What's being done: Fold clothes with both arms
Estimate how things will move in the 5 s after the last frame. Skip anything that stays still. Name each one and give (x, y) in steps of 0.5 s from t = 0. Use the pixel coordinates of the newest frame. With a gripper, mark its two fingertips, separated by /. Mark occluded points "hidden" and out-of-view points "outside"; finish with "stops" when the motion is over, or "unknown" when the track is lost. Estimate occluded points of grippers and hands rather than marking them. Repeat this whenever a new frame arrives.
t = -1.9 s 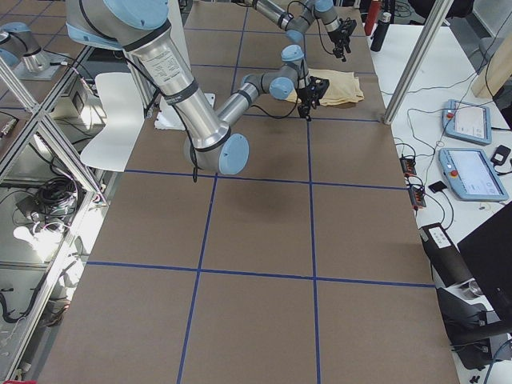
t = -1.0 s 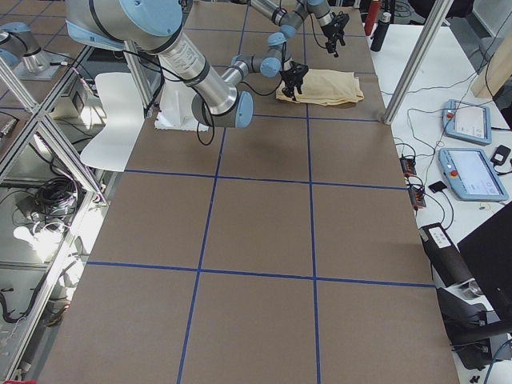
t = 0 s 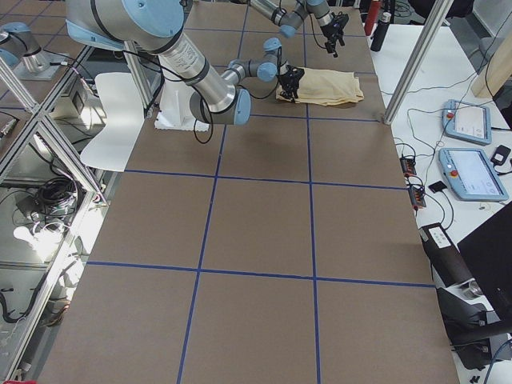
pale yellow garment: (320, 87) (309, 95) (298, 103) (289, 110) stops
robot's left gripper: (343, 46)/(336, 57) (342, 46)/(335, 57) (340, 47)/(334, 57) (340, 47)/(333, 57) (339, 48)/(332, 58) (338, 48)/(332, 58) (338, 48)/(331, 58) (338, 48)/(331, 58) (337, 48)/(330, 58) (337, 48)/(330, 58) (328, 50)/(321, 57)
robot's right gripper: (297, 98)/(293, 102) (296, 99)/(296, 99) (284, 112)/(284, 113) (261, 123)/(260, 124) (263, 122)/(259, 128) (265, 112)/(261, 124) (256, 117)/(256, 125) (256, 122)/(256, 122) (255, 129)/(255, 129) (249, 126)/(246, 132) (268, 112)/(263, 126)

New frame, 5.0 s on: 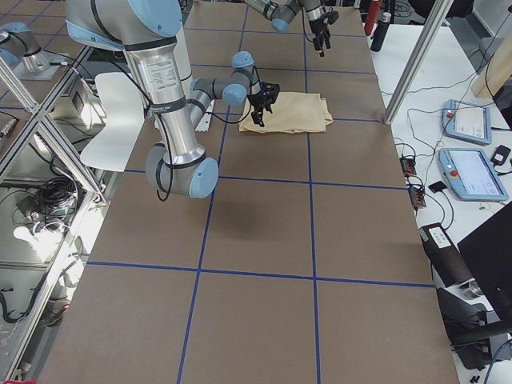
robot's left gripper: (328, 50)/(322, 57) (288, 60)/(283, 64) (259, 80)/(256, 85) (256, 89)/(255, 92) (254, 90)/(253, 93) (251, 91)/(250, 94) stops
robot's right gripper: (267, 112)/(262, 126) (272, 122)/(267, 138) (271, 132)/(267, 150) stops

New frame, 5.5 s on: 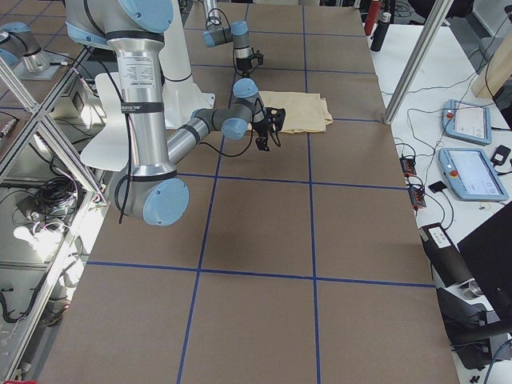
pale yellow garment: (286, 112) (286, 112) (286, 112) (286, 112) (286, 112) (286, 112) (281, 111) (273, 110) (265, 109) (258, 109) (258, 110)
robot's left gripper: (249, 93)/(249, 94) (249, 93)/(249, 93) (249, 92)/(249, 93) (249, 92)/(249, 92) (249, 92)/(249, 92) (249, 91)/(249, 91) (249, 91)/(249, 91) (249, 90)/(249, 90) (239, 82)/(239, 82) (223, 65)/(223, 66) (246, 79)/(246, 80)
robot's right gripper: (272, 133)/(267, 150) (266, 119)/(257, 133) (253, 113)/(242, 124) (248, 115)/(237, 124) (247, 118)/(239, 124) (247, 120)/(242, 124) (246, 122)/(246, 123) (251, 115)/(250, 116) (235, 107)/(235, 107) (223, 97)/(222, 97) (255, 104)/(254, 104)

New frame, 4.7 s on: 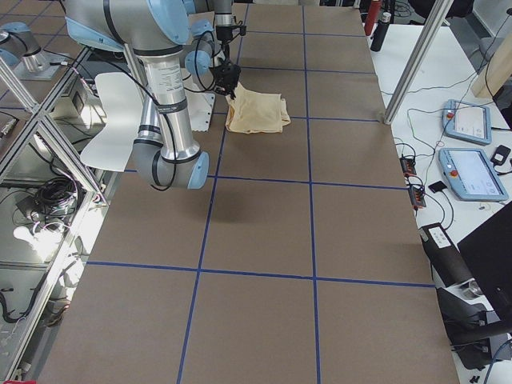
pale yellow garment: (255, 110) (259, 110) (264, 110) stops
robot's left gripper: (227, 70)/(227, 70) (260, 80)/(260, 80) (277, 80)/(277, 80) (281, 86)/(281, 86) (290, 72)/(287, 78) (298, 42)/(291, 50) (307, 5)/(298, 14) outside outside outside outside
robot's right gripper: (234, 98)/(233, 99) (265, 107)/(265, 107) (272, 110)/(271, 110) (280, 111)/(279, 112) (299, 106)/(291, 116) (306, 121)/(300, 136) (296, 182)/(298, 203) (250, 237)/(250, 266) (238, 246)/(235, 276) (244, 245)/(241, 273) (245, 244)/(241, 272)

